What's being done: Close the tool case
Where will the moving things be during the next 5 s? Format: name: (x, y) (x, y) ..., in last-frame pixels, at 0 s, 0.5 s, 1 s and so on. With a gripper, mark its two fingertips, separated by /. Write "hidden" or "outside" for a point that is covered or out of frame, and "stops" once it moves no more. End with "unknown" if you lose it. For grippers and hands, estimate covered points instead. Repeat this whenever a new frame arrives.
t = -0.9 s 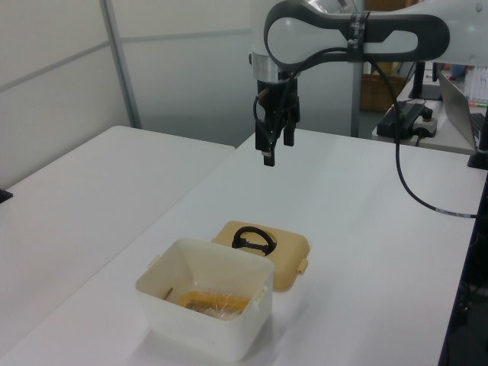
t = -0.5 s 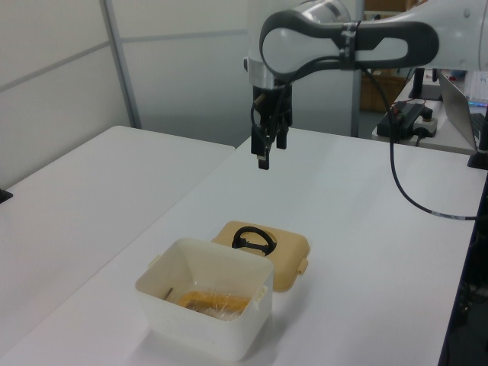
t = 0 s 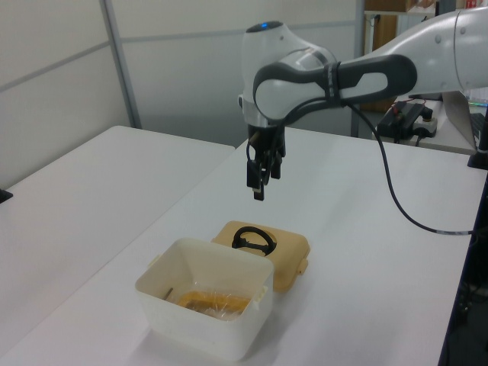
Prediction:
tan tool case lid with black handle: (258, 254) (258, 254) (258, 254) (258, 254) (258, 253) (261, 234) (269, 202) (253, 206) (226, 236) (213, 257) (207, 273)
gripper: (275, 179)/(260, 199) (269, 199)/(254, 220) (266, 216)/(251, 236) (259, 228)/(250, 241) (255, 236)/(254, 239) (256, 222)/(255, 225) (276, 175)/(275, 177) (255, 181)/(253, 183) (226, 210)/(224, 212) (213, 228)/(210, 231) (207, 247)/(204, 250)

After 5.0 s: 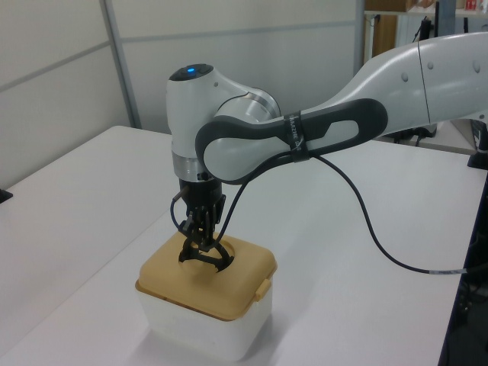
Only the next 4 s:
gripper: (207, 247)/(204, 250) (208, 244)/(202, 251) (214, 224)/(193, 245) (251, 177)/(225, 198) (278, 156)/(254, 175) (296, 143)/(273, 160) (304, 136)/(280, 152) stops

